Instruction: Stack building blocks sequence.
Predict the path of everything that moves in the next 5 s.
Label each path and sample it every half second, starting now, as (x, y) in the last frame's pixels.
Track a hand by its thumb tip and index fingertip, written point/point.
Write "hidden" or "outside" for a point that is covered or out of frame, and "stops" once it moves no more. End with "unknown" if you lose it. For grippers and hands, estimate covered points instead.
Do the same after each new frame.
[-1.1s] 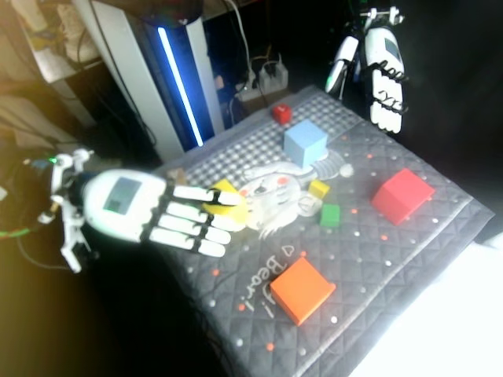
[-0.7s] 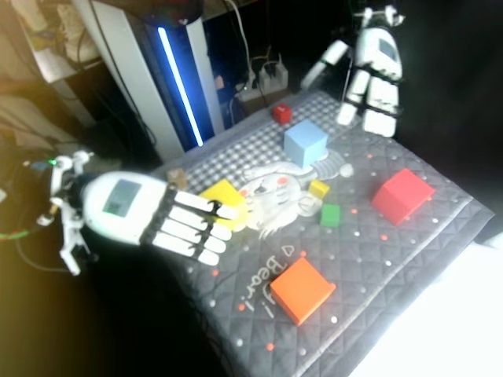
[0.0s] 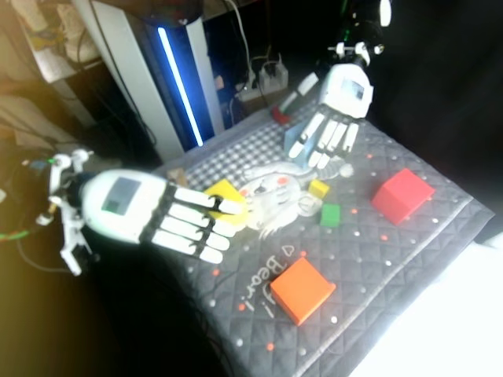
light blue cube: (305, 143) (321, 141) (402, 143) (421, 156) (420, 171) (420, 177) stops
large yellow cube: (224, 205) (224, 205) (224, 205) (224, 205) (224, 205) (229, 202) (237, 197) (248, 189) (250, 187) (250, 187) (251, 193)
left robot hand: (195, 210)/(242, 209) (195, 211)/(241, 213) (194, 212)/(239, 216) (195, 212)/(239, 216) (196, 212)/(241, 216) (204, 207)/(248, 207) (217, 199)/(260, 192) (219, 198)/(257, 194) (220, 195)/(263, 188) (225, 188)/(282, 173) (229, 188)/(283, 183)
right robot hand: (278, 113)/(291, 156) (304, 117)/(310, 152) (373, 128)/(405, 156) (390, 143)/(431, 172) (392, 157)/(435, 191) (373, 149)/(433, 184) (341, 125)/(428, 161) (324, 96)/(393, 120) (334, 96)/(400, 108) (333, 99)/(396, 110) (331, 99)/(396, 117)

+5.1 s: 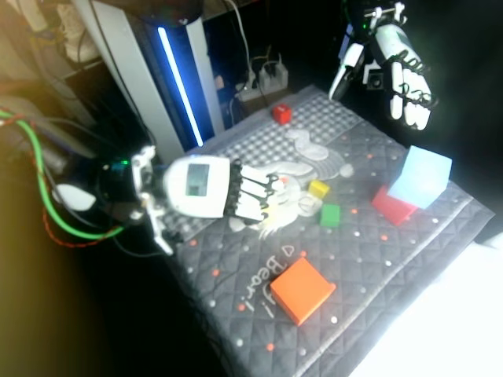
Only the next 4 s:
large yellow cube: (251, 195) (265, 211) (297, 248) (307, 268) (309, 279) (310, 285) stops
left robot hand: (230, 188)/(282, 186) (241, 200)/(301, 196) (270, 233)/(348, 251) (279, 250)/(362, 281) (279, 257)/(363, 289) (278, 258)/(365, 286) (272, 246)/(365, 261) (258, 206)/(354, 186) (193, 150)/(255, 115)
right robot hand: (330, 99)/(396, 119) (331, 101)/(395, 120) (329, 102)/(393, 123) (328, 103)/(392, 126) (327, 103)/(391, 125) (327, 102)/(392, 123) (329, 99)/(395, 120) (325, 95)/(394, 114) (328, 73)/(421, 94)

